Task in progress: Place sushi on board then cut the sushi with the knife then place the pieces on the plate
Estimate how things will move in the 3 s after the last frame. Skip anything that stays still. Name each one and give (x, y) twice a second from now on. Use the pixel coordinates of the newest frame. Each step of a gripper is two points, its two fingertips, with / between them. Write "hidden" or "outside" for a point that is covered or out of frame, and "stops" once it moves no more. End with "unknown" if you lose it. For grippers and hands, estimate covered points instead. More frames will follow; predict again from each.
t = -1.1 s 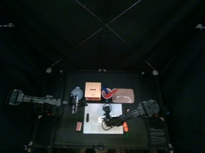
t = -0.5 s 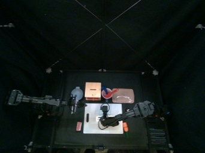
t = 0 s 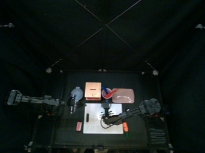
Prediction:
robot's left gripper: (85, 106)/(85, 106) (84, 105)/(84, 105) (84, 103)/(84, 103) (84, 99)/(84, 99) (84, 97)/(84, 97) stops
robot's right gripper: (104, 112)/(111, 111) (109, 103)/(115, 99) (117, 92)/(122, 87) (119, 88)/(121, 85) (116, 88)/(118, 86) (115, 93)/(118, 90) (115, 93)/(118, 91)

